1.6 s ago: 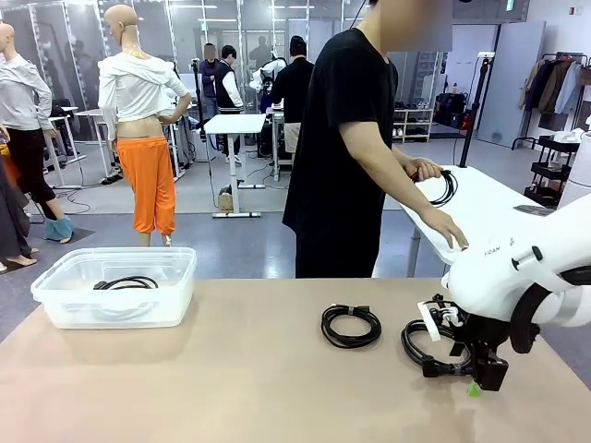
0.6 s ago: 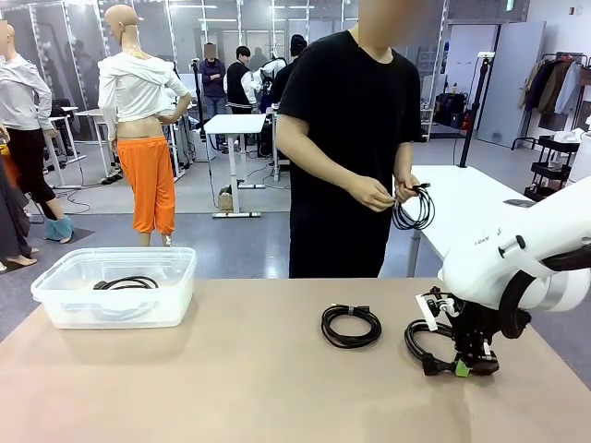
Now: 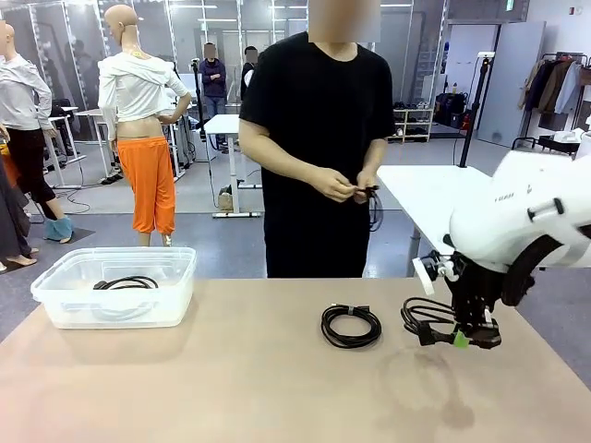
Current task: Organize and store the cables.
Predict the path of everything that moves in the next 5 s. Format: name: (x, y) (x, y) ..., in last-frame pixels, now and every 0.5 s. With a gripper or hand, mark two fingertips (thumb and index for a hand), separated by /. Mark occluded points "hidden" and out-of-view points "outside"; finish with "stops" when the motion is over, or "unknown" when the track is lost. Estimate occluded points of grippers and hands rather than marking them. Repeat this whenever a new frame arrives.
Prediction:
coiled black power cord: (443, 323) (370, 341) (297, 358) (261, 377) (259, 381) stops
coiled black data cable: (370, 209) (340, 205) (309, 202) (314, 195) (332, 185) (330, 176) (328, 180) (326, 185) (324, 187) (320, 185) (317, 184)
hand on the left: (356, 187)/(354, 193) (328, 185)/(325, 191) (299, 182)/(297, 188) (300, 175)/(298, 180) (314, 171)/(312, 176) (322, 166)/(320, 173) (323, 167)/(320, 173) (323, 167)/(320, 173) (323, 167)/(320, 173) stops
hand on the right: (362, 188)/(365, 195) (333, 186)/(339, 192) (304, 184)/(312, 190) (307, 178)/(315, 186) (325, 167)/(328, 176) (328, 159)/(329, 171) (327, 163)/(328, 174) (326, 167)/(327, 178) stops
robot's left gripper: outside outside outside outside outside outside outside outside/(2, 274) (119, 325)/(127, 286) (186, 357)/(194, 315) (190, 359)/(198, 317)
robot's right gripper: (456, 339)/(459, 345) (387, 329)/(389, 336) (293, 366)/(292, 374) (263, 395)/(261, 403) (262, 373)/(253, 414) (288, 347)/(276, 386) (388, 312)/(387, 350) (524, 275)/(535, 310) outside outside outside

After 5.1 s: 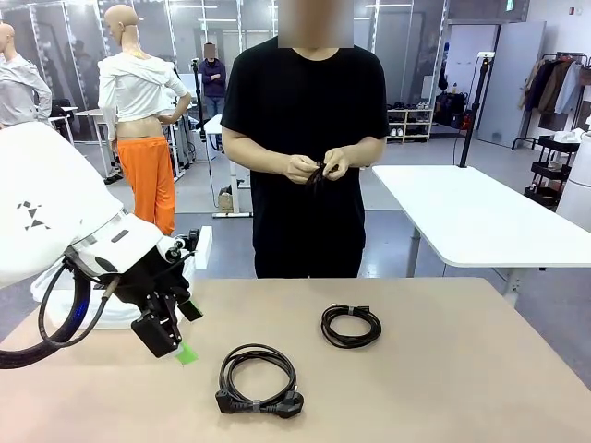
coiled black power cord: (259, 381) (259, 381) (259, 381) (259, 381) (259, 381) (259, 381) (254, 364) (247, 343) (241, 322) (205, 299) (164, 275)
robot's left gripper: (189, 358)/(198, 317) (214, 381)/(223, 336) (238, 398)/(242, 353) (256, 415)/(259, 371) (258, 419)/(262, 379) (258, 417)/(261, 390) (259, 405)/(260, 397) (249, 360)/(251, 352) (239, 347)/(241, 339) (238, 350)/(240, 342) (158, 288)/(161, 282)

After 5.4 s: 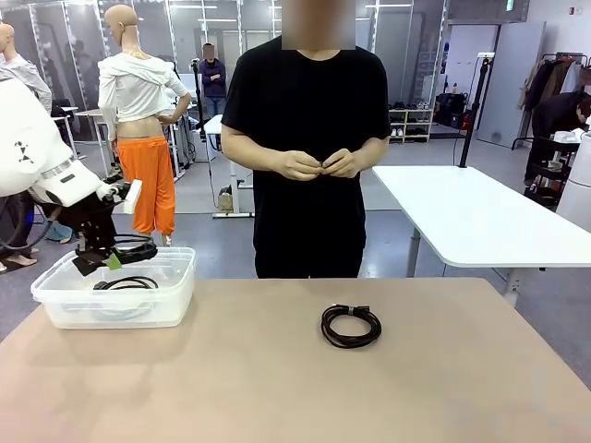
coiled black power cord: (116, 253) (106, 258) (111, 270) (115, 282) (118, 289) stops
coiled black data cable: (322, 186) (325, 183) (328, 186) (331, 188) (338, 196) (357, 219) (371, 238) (403, 279) (451, 338) (460, 351) (460, 352)
hand on the left: (320, 165)/(322, 171) (323, 165)/(322, 172) (324, 177)/(322, 183) (325, 188)/(322, 195) (326, 203)/(326, 205) (344, 216)/(339, 221) (359, 227)/(348, 238) (332, 235)/(324, 244) (285, 238)/(280, 244) (276, 262)/(269, 270) (280, 278)/(272, 288)
hand on the right: (323, 165)/(322, 172) (325, 164)/(325, 171) (330, 171)/(329, 180) (336, 178)/(334, 188) (345, 189)/(345, 199) (366, 210)/(375, 222) (376, 229)/(387, 239) (397, 263)/(409, 269) (431, 310)/(448, 312) (406, 279)/(418, 283) (380, 244)/(383, 251)
robot's left gripper: (115, 266)/(117, 260) (105, 269)/(107, 264) (107, 290)/(116, 270) (105, 275)/(114, 252) (106, 273)/(115, 251) (106, 274)/(115, 251) (106, 274)/(115, 251) (93, 251)/(100, 228) (22, 278)/(30, 251) outside/(14, 268) (3, 316)/(19, 276)

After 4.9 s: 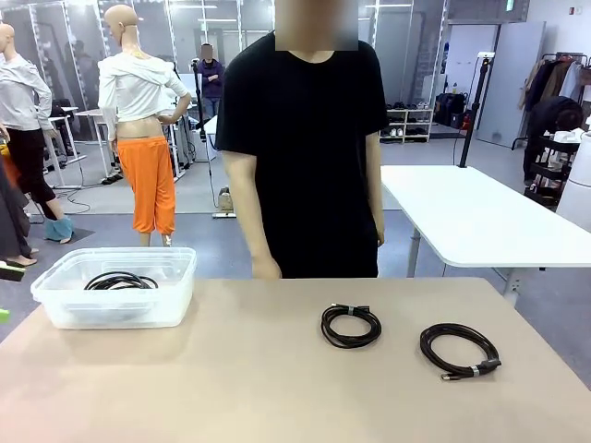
hand on the left: (280, 278)/(272, 288) (281, 278)/(272, 288) (286, 271)/(280, 279) (283, 267)/(279, 274) (252, 269)/(248, 277) (215, 272)/(210, 280) (214, 274)/(209, 281) (224, 274)/(219, 281) (228, 274)/(224, 281) (232, 274)/(227, 281) (233, 274)/(229, 281)
hand on the right: (379, 240)/(380, 246) (387, 261)/(395, 269) (393, 270)/(400, 278) (392, 276)/(398, 283) (354, 275)/(360, 282) (317, 274)/(324, 282) (319, 274)/(326, 281) (321, 274)/(327, 280) (324, 274)/(330, 280) stops
robot's right gripper: outside outside outside (581, 312)/outside (543, 327)/(581, 374) (498, 335)/(525, 375) (477, 362)/(495, 400) (474, 368)/(491, 406) (473, 369)/(490, 407) (472, 366)/(488, 403) (472, 377)/(482, 400)

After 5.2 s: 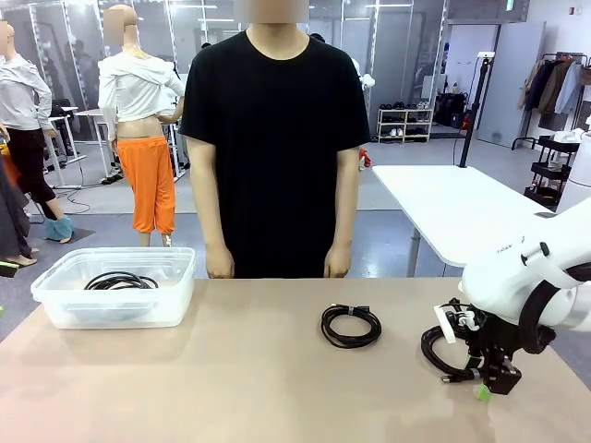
coiled black data cable: (461, 353) (463, 356) (462, 344) (425, 329) (344, 331) (274, 340) (253, 371) (255, 393) stops
robot's left gripper: outside/(14, 273) outside/(14, 273) outside/(14, 273) outside/(14, 273) outside/(14, 273) outside/(14, 273) outside/(14, 273) outside/(14, 273) outside/(14, 273) outside/(13, 284) (65, 289)/(91, 248)
robot's right gripper: (475, 385)/(476, 390) (473, 379)/(477, 387) (473, 368)/(476, 375) (449, 351)/(452, 359) (357, 348)/(358, 356) (264, 354)/(264, 362) (249, 392)/(248, 399) (252, 386)/(248, 416) (258, 372)/(253, 408) (306, 337)/(302, 374) (410, 320)/(419, 359)

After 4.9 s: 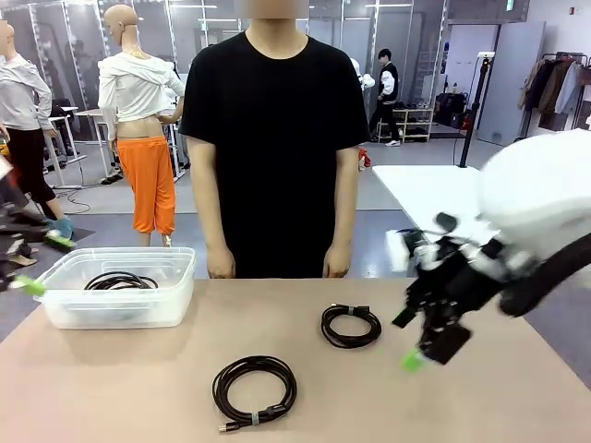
robot's left gripper: (37, 294)/(65, 253) (143, 310)/(164, 270) (233, 347)/(246, 306) (245, 366)/(254, 328) (246, 365)/(255, 327) (247, 383)/(255, 345) (253, 419)/(256, 380) (258, 426)/(259, 408) (259, 418)/(259, 413) (250, 419)/(250, 418) (253, 416)/(253, 415)
robot's right gripper: (393, 327)/(399, 366) (482, 298)/(501, 336) outside outside outside stops

